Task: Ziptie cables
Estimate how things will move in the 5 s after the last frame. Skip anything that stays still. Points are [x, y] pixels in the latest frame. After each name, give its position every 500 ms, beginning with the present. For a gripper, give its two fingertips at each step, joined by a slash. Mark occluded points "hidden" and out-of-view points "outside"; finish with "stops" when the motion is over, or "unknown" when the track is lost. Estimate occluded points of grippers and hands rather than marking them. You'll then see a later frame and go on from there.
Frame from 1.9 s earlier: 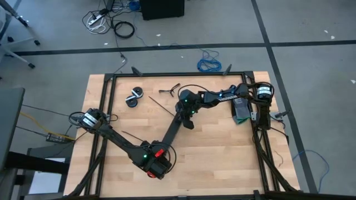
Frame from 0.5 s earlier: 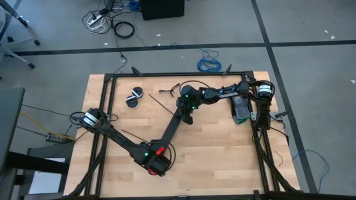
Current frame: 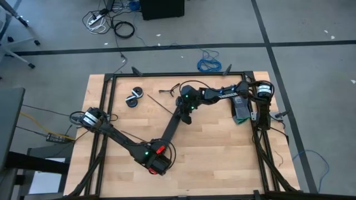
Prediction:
black slotted cable duct: [170, 132] [170, 132] [170, 132] [170, 132] [170, 132] [170, 132] [172, 130] [173, 127] stops
black zip tie: [161, 106] [162, 106] [162, 106] [162, 106] [162, 106] [161, 107] [164, 104] [165, 101] stops
black zip tie: [139, 139] [139, 138] [139, 138] [139, 138] [139, 139] [139, 139] [141, 137] [143, 133] stops
thin cable with connector: [168, 136] [169, 136] [169, 136] [169, 136] [168, 136] [168, 137] [170, 134] [171, 132] stops
robot's left gripper: [156, 153]/[162, 157] [156, 152]/[162, 156] [156, 152]/[162, 156] [156, 152]/[162, 156] [156, 153]/[162, 157] [156, 153]/[162, 157] [157, 151]/[164, 157] [152, 158]/[161, 166] [157, 157]/[167, 162] [160, 153]/[170, 156] [159, 149]/[170, 152]
robot's right gripper: [176, 118]/[176, 118] [175, 125]/[175, 125] [172, 119]/[172, 119] [176, 110]/[176, 110] [179, 113]/[179, 113] [176, 120]/[176, 120] [179, 115]/[179, 115] [181, 110]/[181, 110] stops

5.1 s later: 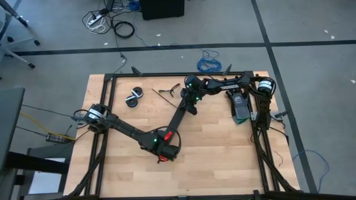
robot's right gripper: [181, 110]/[181, 110] [182, 110]/[182, 110] [182, 110]/[182, 110] [182, 110]/[182, 110] [182, 110]/[182, 110] [181, 116]/[181, 116] [182, 113]/[182, 113] [182, 112]/[182, 112] [182, 112]/[182, 112] [182, 110]/[182, 110] [180, 117]/[180, 117]

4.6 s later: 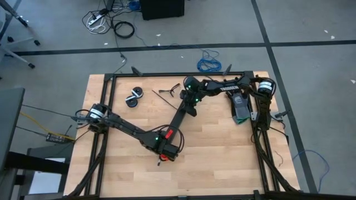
robot's left gripper: [159, 147]/[167, 151] [159, 148]/[166, 152] [159, 148]/[166, 151] [159, 148]/[166, 152] [159, 148]/[166, 151] [159, 148]/[166, 152] [159, 147]/[166, 151] [158, 147]/[167, 152] [150, 157]/[159, 162] [148, 162]/[158, 164] [163, 147]/[172, 150]
robot's right gripper: [181, 112]/[181, 112] [180, 116]/[180, 116] [181, 115]/[181, 115] [179, 119]/[179, 119] [178, 115]/[178, 115] [179, 121]/[179, 121] [179, 122]/[179, 122] [179, 118]/[179, 118] [178, 118]/[178, 118] [179, 111]/[179, 111] [183, 95]/[183, 95]

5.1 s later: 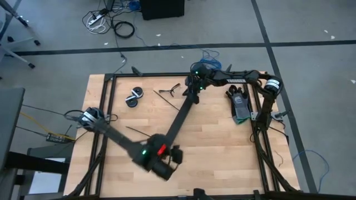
black slotted cable duct: [175, 127] [176, 126] [180, 121] stops
black zip tie: [167, 101] [168, 101] [174, 102] [178, 102] stops
black zip tie: [145, 134] [145, 133] [143, 121] [143, 117] stops
thin cable with connector: [174, 132] [174, 131] [177, 124] stops
robot's left gripper: [169, 142]/[178, 145] [173, 141]/[182, 147] [167, 139]/[176, 144] [143, 139]/[153, 140] [135, 151]/[142, 152] [145, 145]/[145, 146] [136, 133]/[136, 133] [146, 135]/[146, 135] stops
robot's right gripper: [183, 95]/[183, 95] [184, 93]/[184, 93] [199, 100]/[199, 100] [208, 101]/[208, 101] [212, 101]/[212, 101] [212, 100]/[212, 100] [211, 98]/[211, 98] [212, 98]/[212, 98] [210, 98]/[210, 98] [211, 97]/[211, 97] [214, 100]/[214, 100]

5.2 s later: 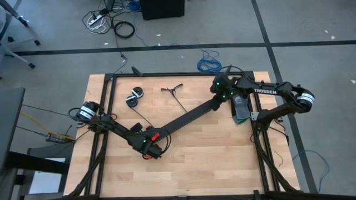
robot's left gripper: [149, 135]/[149, 135] [149, 135]/[149, 135] [149, 136]/[149, 136] [149, 136]/[149, 136] [149, 136]/[149, 136] [148, 136]/[148, 136] [148, 136]/[148, 136] [142, 137]/[143, 138] [152, 138]/[152, 138] [158, 141]/[158, 141] [155, 143]/[155, 143]
robot's right gripper: [212, 102]/[212, 102] [213, 102]/[213, 102] [210, 103]/[210, 103] [209, 104]/[209, 104] [207, 105]/[207, 105] [206, 106]/[206, 106] [209, 106]/[209, 106] [211, 102]/[211, 102] [206, 104]/[206, 104] [205, 108]/[205, 108] [206, 110]/[206, 110]

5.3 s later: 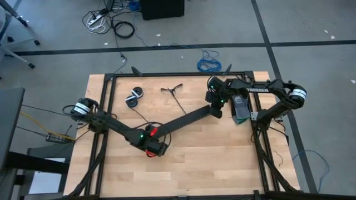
robot's left gripper: [156, 142]/[156, 142] [157, 134]/[157, 134] [156, 133]/[156, 133] [157, 133]/[157, 133] [156, 134]/[156, 134] [160, 126]/[160, 126] [179, 105]/[179, 105] [167, 93]/[167, 93] [144, 96]/[144, 96] [134, 97]/[134, 97] [129, 96]/[129, 96]
robot's right gripper: [209, 113]/[209, 113] [209, 121]/[209, 121] [207, 123]/[207, 123] [202, 108]/[202, 108] [205, 120]/[205, 120] [205, 107]/[205, 107] [215, 104]/[215, 104] [226, 111]/[226, 111] [219, 107]/[219, 107] [214, 114]/[214, 114] [221, 116]/[221, 116]

